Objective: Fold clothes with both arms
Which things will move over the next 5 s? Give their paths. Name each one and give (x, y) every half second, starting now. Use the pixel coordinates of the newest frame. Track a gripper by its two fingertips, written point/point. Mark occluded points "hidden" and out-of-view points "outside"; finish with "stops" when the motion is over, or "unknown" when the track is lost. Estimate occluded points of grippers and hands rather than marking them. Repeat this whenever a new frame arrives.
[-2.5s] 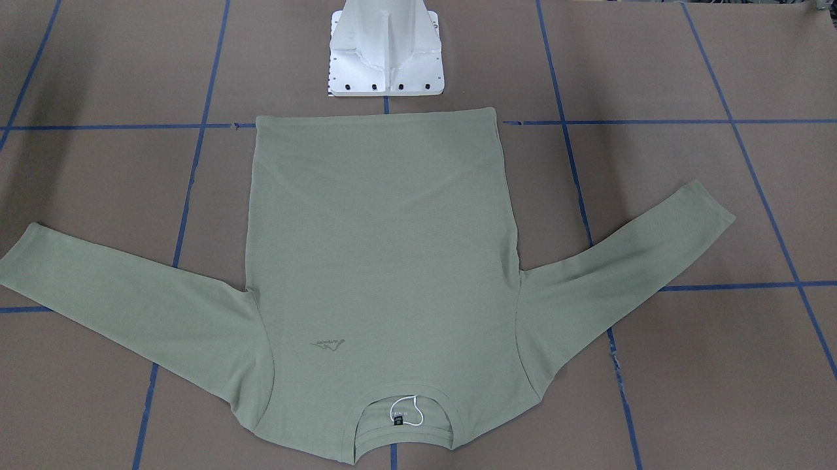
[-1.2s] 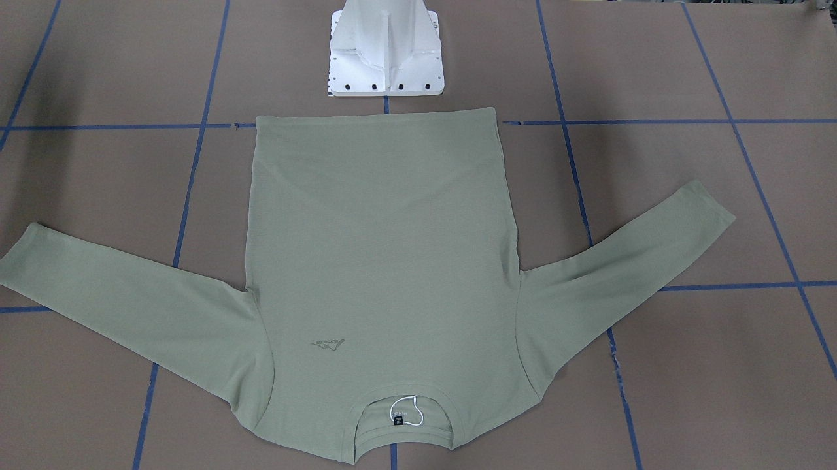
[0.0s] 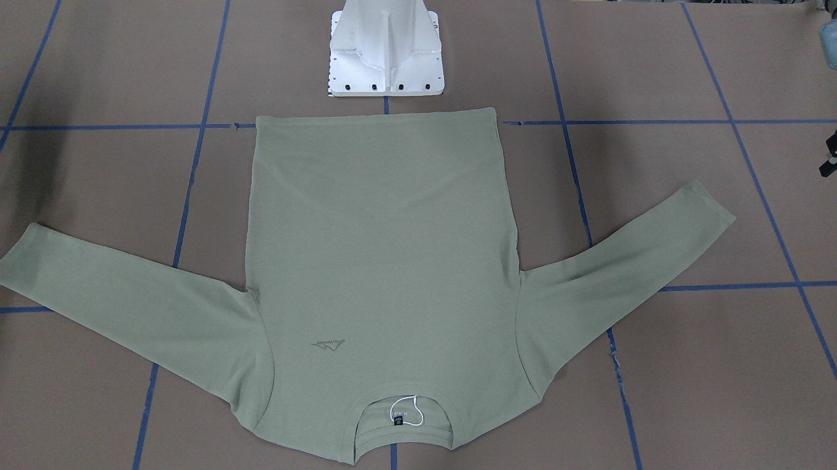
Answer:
robot's right gripper: outside (11, 228)/outside (21, 229)/outside (28, 242)/outside (28, 243)/outside (32, 242)/outside (31, 245)/(13, 251) (32, 246)/(15, 251) (28, 250)/(27, 250) (54, 243)/(53, 243) (157, 248)/(156, 249)

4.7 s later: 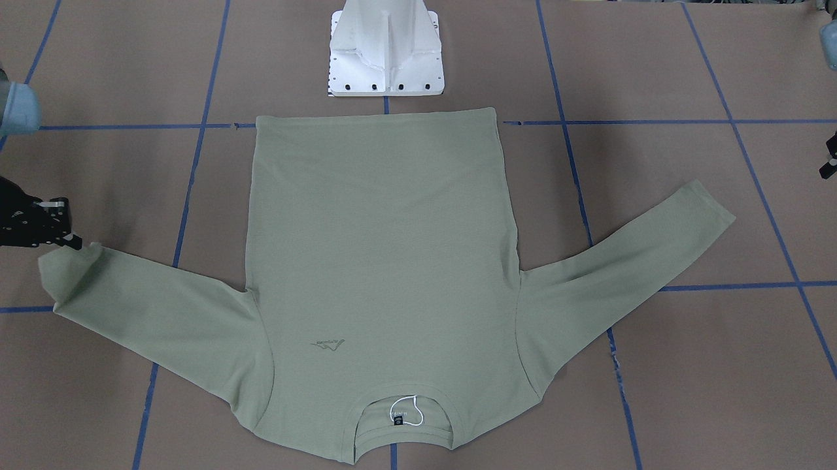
green long-sleeved shirt: (381, 291) (394, 290) (406, 290) (417, 289) stops
robot's left gripper: outside/(823, 177) outside/(823, 177) outside/(823, 178) outside/(822, 178) outside/(822, 179) outside/(822, 179) outside/(822, 181) outside/(823, 185) outside/(821, 191) (816, 216)/(769, 209) (772, 206)/(735, 207)
robot's right gripper: (79, 246)/(78, 246) (201, 248)/(199, 249) (306, 254)/(304, 254) (417, 249)/(416, 250) (477, 228)/(476, 228) (485, 235)/(484, 236) (496, 249)/(495, 249) (526, 228)/(508, 236) (541, 214)/(497, 231) (498, 195)/(451, 207) (375, 198)/(323, 202)

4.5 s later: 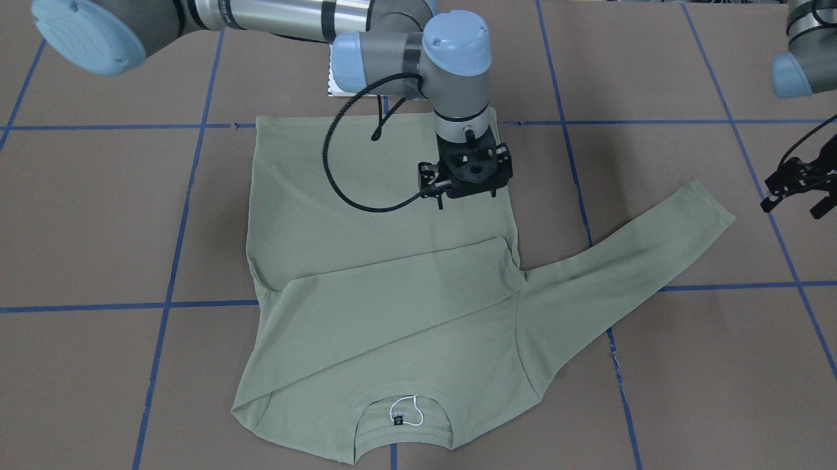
robot's left gripper: (812, 217)/(766, 210) (770, 205)/(733, 206) (742, 202)/(706, 207) (737, 200)/(701, 207) (734, 199)/(698, 207) (732, 201)/(699, 207) (727, 203)/(702, 208) (721, 205)/(706, 208) (713, 206)/(710, 207) (699, 203)/(698, 203) (663, 213)/(663, 213)
robot's right gripper: (492, 195)/(444, 206) (366, 199)/(314, 203) (246, 210)/(190, 217) (213, 208)/(157, 216) (210, 208)/(154, 215) (210, 208)/(153, 215) (210, 208)/(154, 215) (210, 207)/(154, 215) (208, 208)/(151, 215) (199, 210)/(142, 217) (171, 206)/(112, 213)

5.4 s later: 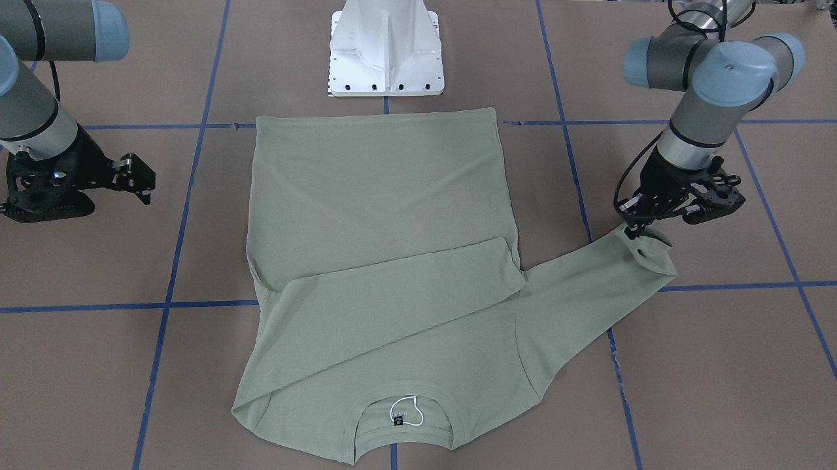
green long-sleeved shirt: (411, 290) (401, 289) (392, 289) stops
robot's left gripper: (628, 237)/(627, 237) (549, 273)/(548, 273) (387, 271)/(386, 271) (290, 234)/(289, 234) (270, 221)/(264, 224) (280, 197)/(236, 210) (352, 170)/(305, 178) (455, 141)/(409, 139) (510, 140)/(466, 138) (517, 141)/(473, 139) (516, 140)/(473, 138)
robot's right gripper: (147, 200)/(88, 207) (115, 199)/(55, 207) (75, 201)/(14, 209) (59, 206)/outside (61, 209)/(0, 218) (63, 214)/(3, 224) (83, 213)/(27, 222) (150, 190)/(104, 196) (233, 149)/(191, 152) (268, 128)/(228, 131) (285, 125)/(245, 127)

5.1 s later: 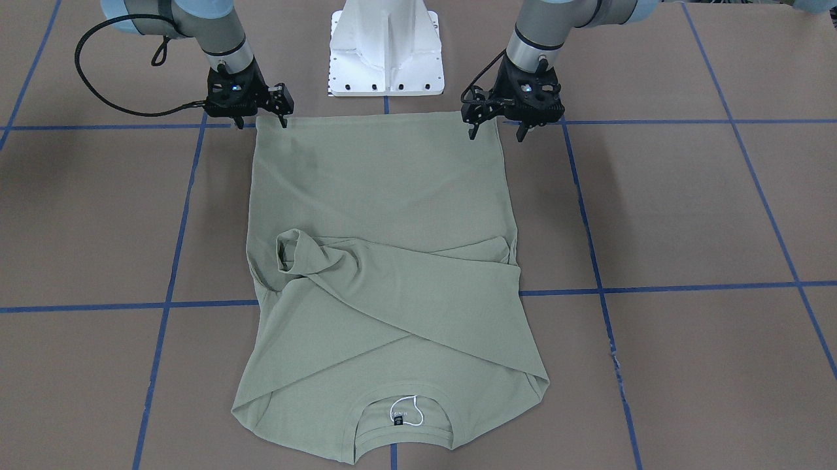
green long-sleeved shirt: (387, 289) (387, 289) (387, 289) (387, 289) (387, 289) (387, 289) (387, 289) (387, 289) (387, 289) (387, 289) (384, 267)
robot's left gripper: (516, 140)/(472, 138) (515, 140)/(472, 137) (516, 141)/(472, 138) (515, 140)/(472, 138) (516, 141)/(473, 139) (519, 134)/(479, 135) (504, 119)/(467, 124) (503, 114)/(468, 120) (498, 118)/(475, 123) (491, 119)/(480, 121) (486, 110)/(484, 110)
robot's right gripper: (284, 126)/(245, 127) (282, 129)/(244, 130) (281, 131)/(248, 131) (271, 131)/(260, 131) (266, 130)/(265, 130) (269, 126)/(268, 126) stops

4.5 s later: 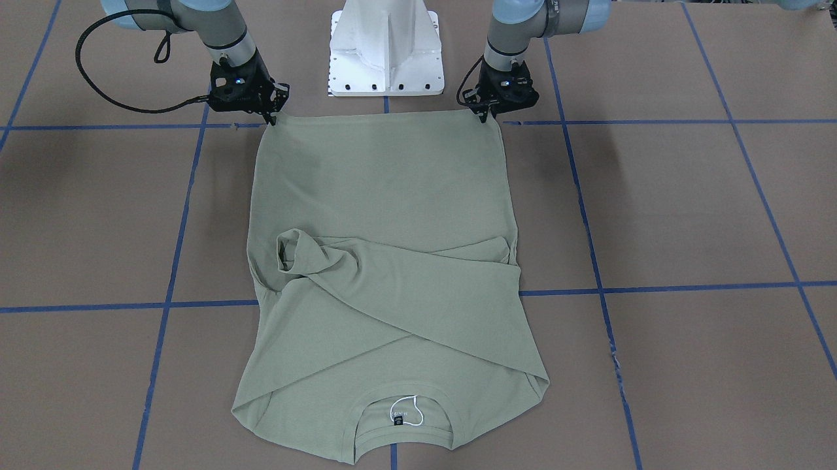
green long-sleeved shirt: (387, 289) (384, 266) (380, 243) (377, 220) (376, 229) (375, 238) (378, 259) (382, 280) (382, 286) stops
robot's left gripper: (491, 119)/(481, 121) (486, 108)/(484, 108) (479, 79)/(477, 79) (477, 45)/(475, 45) (477, 47)/(475, 47) (486, 79)/(483, 79) (492, 121)/(490, 121) (512, 175)/(510, 176) (513, 223)/(510, 223) (519, 260)/(516, 261) (534, 289)/(532, 290)
robot's right gripper: (273, 123)/(273, 123) (273, 121)/(272, 121) (258, 99)/(258, 99) (244, 51)/(244, 51) (248, 57)/(247, 57) (228, 91)/(227, 91) (227, 142)/(226, 142) (239, 192)/(238, 192) (244, 254)/(243, 254) (241, 298)/(240, 297) (240, 313)/(239, 313)

